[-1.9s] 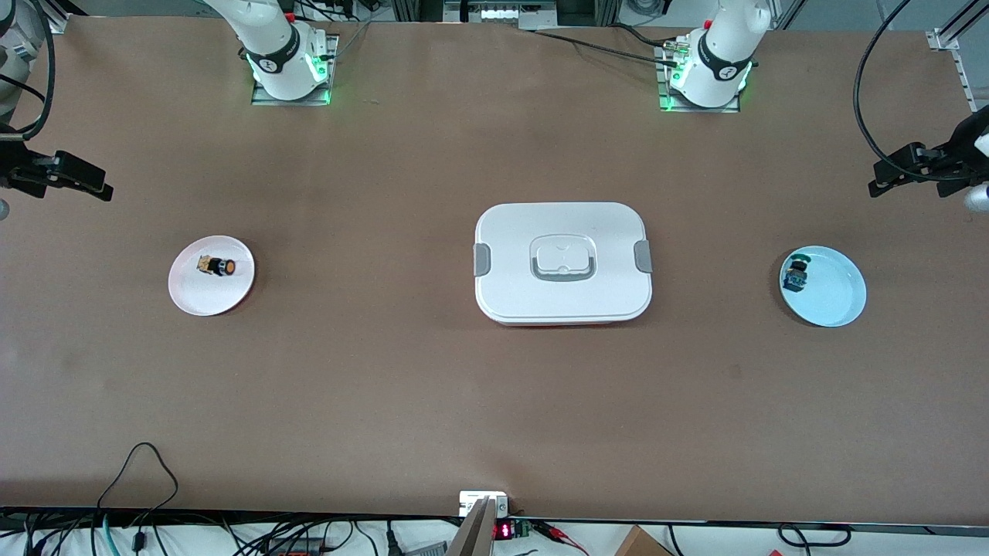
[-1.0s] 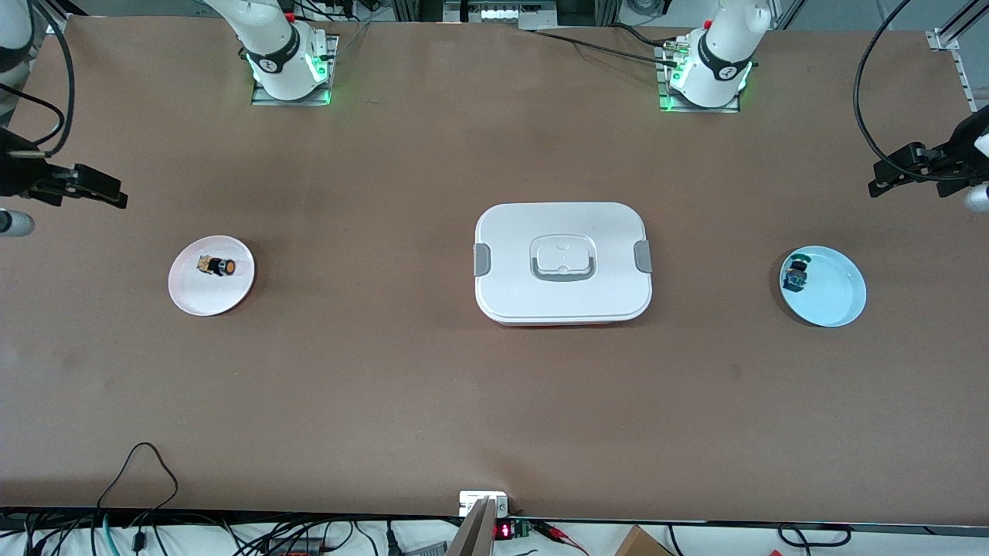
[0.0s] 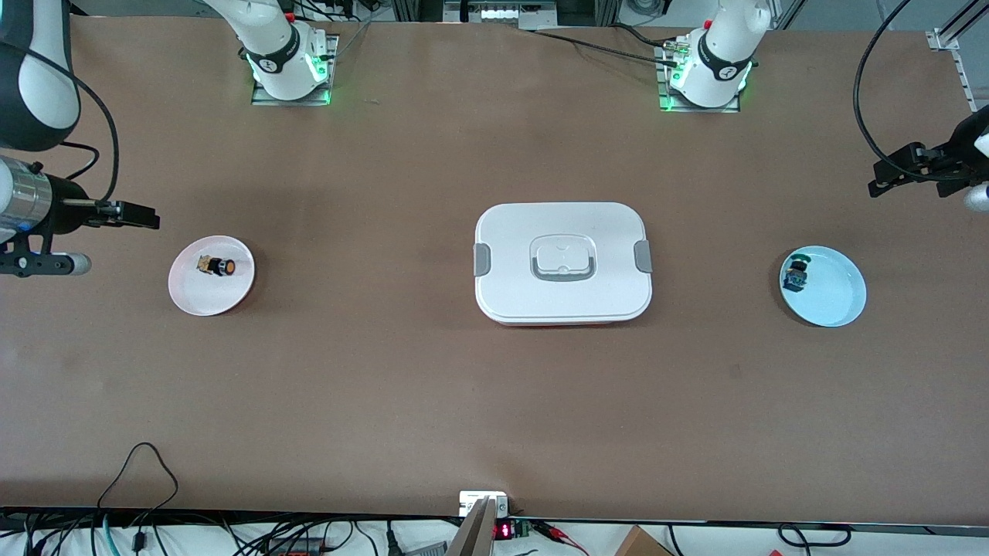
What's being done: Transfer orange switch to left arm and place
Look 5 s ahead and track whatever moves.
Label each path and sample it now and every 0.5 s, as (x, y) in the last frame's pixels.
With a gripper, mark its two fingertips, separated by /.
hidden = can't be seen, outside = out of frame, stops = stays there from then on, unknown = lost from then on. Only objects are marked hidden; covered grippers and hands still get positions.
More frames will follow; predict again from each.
robot's right gripper: (100, 221)/(154, 223) (109, 247)/(161, 250) (137, 266)/(184, 269) (165, 270)/(208, 273) (178, 272)/(219, 275) (186, 268)/(225, 271) (188, 265)/(227, 269) (191, 265)/(230, 268) (195, 261)/(233, 265) stops

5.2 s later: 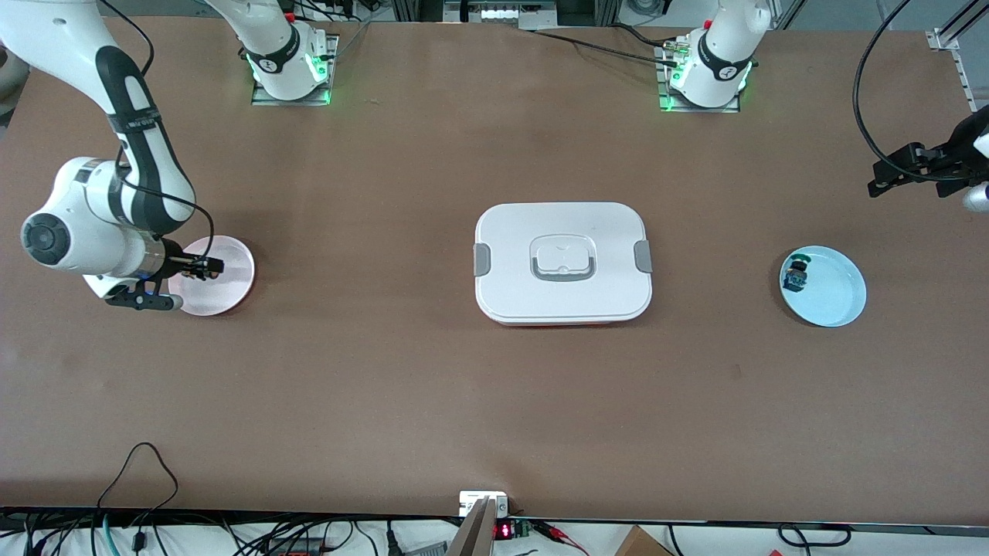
orange and black switch: (206, 267) (208, 263) (211, 259) (235, 258) (264, 223) (356, 203) (436, 198) (474, 199) (504, 201) (519, 203) (523, 203)
robot's left gripper: (872, 192)/(936, 192) (872, 192)/(935, 192) (878, 192)/(944, 192) (877, 177)/(935, 185) (846, 172)/(837, 183) (791, 201)/(756, 214) (671, 236)/(652, 239) (581, 258)/(571, 249) (558, 210)/(553, 207) (514, 183)/(519, 184) (527, 197)/(529, 196)
robot's right gripper: (188, 264)/(217, 267) (170, 268)/(204, 269) (174, 259)/(213, 254) (215, 261)/(258, 248) (247, 239)/(287, 211) (352, 231)/(373, 185) (444, 227)/(447, 176) (510, 216)/(508, 164) (527, 223)/(527, 171) (531, 233)/(533, 181) (535, 231)/(537, 179)

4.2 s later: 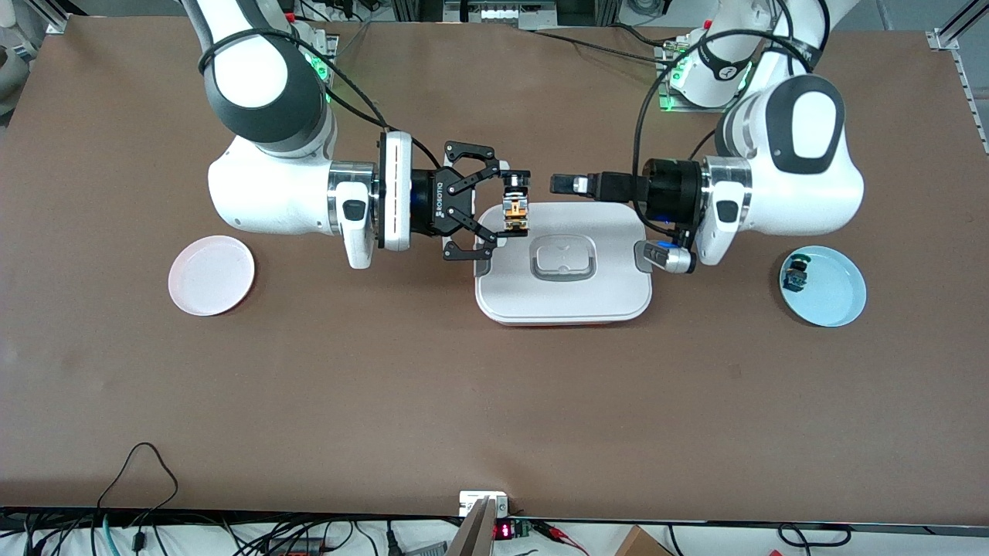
orange and black switch: (516, 202) (520, 203) (524, 203) (529, 204) (530, 205) (531, 207) (610, 213) (738, 210) (838, 218) (866, 250) (851, 279)
robot's left gripper: (551, 184)/(548, 185) (516, 189)/(521, 189) (532, 199)/(533, 199) (528, 204)/(529, 203) (520, 209)/(520, 208) (520, 209)/(521, 209) (590, 218)/(589, 218) (743, 212)/(750, 213) (839, 206)/(859, 205) (859, 256)/(881, 257) (838, 281)/(858, 282)
robot's right gripper: (528, 231)/(529, 179) (532, 233)/(534, 181) (536, 231)/(539, 180) (538, 231)/(541, 180) (536, 233)/(539, 182) (535, 234)/(539, 180) (510, 248)/(517, 181) (399, 273)/(405, 213) (274, 264)/(276, 212) (256, 244)/(272, 209) (209, 224)/(251, 214)

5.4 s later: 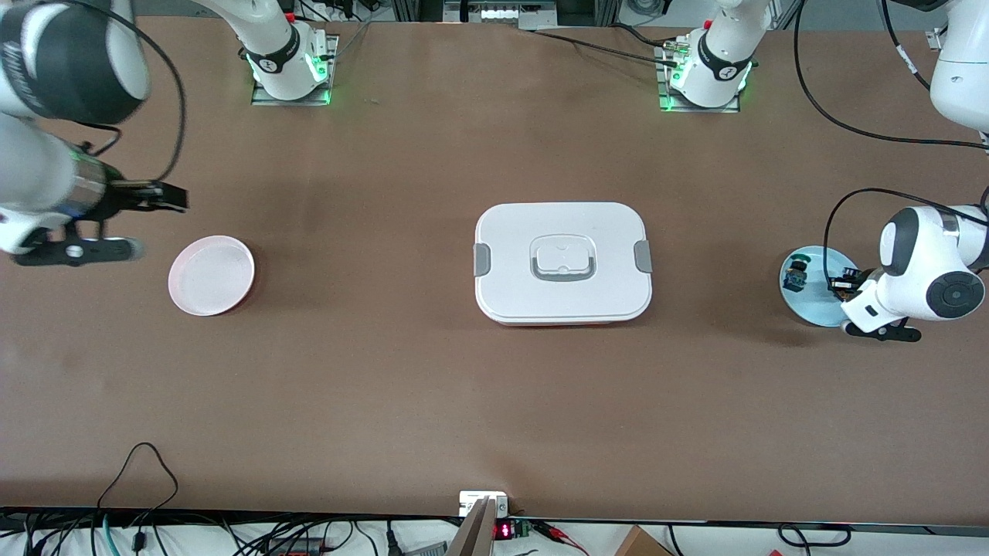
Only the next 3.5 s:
robot's left gripper: (838, 284)/(857, 286) (830, 283)/(873, 287) (860, 266)/(916, 270) (859, 205)/(929, 211) (828, 149)/(898, 157) (819, 186)/(877, 187) (817, 213)/(876, 213) (819, 213)/(880, 212)
robot's right gripper: (114, 209)/(177, 207) (43, 192)/(108, 199) (54, 193)/(117, 198) (54, 185)/(116, 189) (55, 185)/(117, 188) (52, 182)/(114, 185) stops

